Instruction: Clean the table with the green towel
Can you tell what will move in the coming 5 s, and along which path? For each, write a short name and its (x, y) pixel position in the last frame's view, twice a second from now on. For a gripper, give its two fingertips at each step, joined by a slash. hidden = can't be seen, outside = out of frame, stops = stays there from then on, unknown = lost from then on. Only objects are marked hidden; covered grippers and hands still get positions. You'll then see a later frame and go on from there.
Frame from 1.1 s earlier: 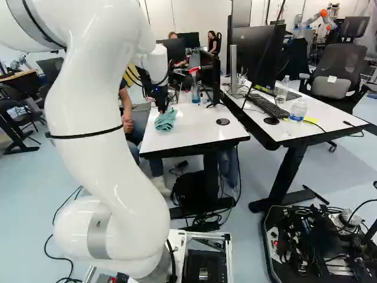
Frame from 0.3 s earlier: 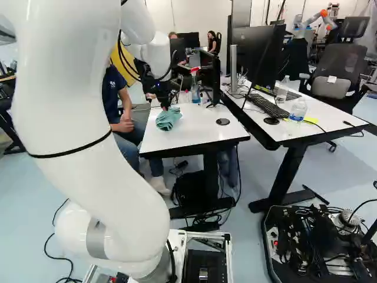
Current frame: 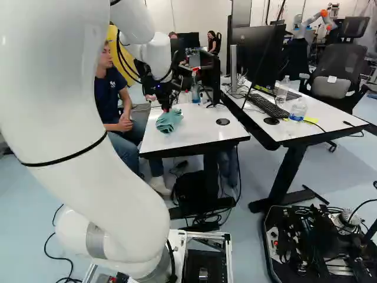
green towel: (169, 121) (172, 123) (174, 121) (177, 119) (181, 116) (190, 113) (200, 112) (209, 111) (215, 122) (216, 125) (216, 125)
robot's right gripper: (169, 114)/(170, 114) (172, 116)/(173, 116) (174, 114)/(175, 114) (175, 113)/(176, 114) (182, 108)/(183, 108) (191, 107)/(192, 108) (201, 106)/(202, 107) (211, 104)/(212, 105) (217, 102)/(220, 104) (210, 95)/(228, 107) (209, 94)/(229, 108)

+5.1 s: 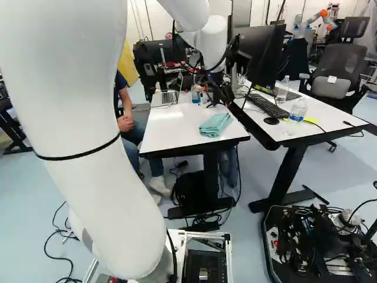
robot's right gripper: (209, 94)/(228, 108) (205, 94)/(225, 108) (200, 95)/(219, 108) (193, 96)/(214, 108) (190, 97)/(210, 109) (190, 98)/(211, 110) (190, 102)/(211, 113) (189, 107)/(210, 116) (185, 113)/(208, 120) (179, 120)/(202, 123) (172, 124)/(197, 126)

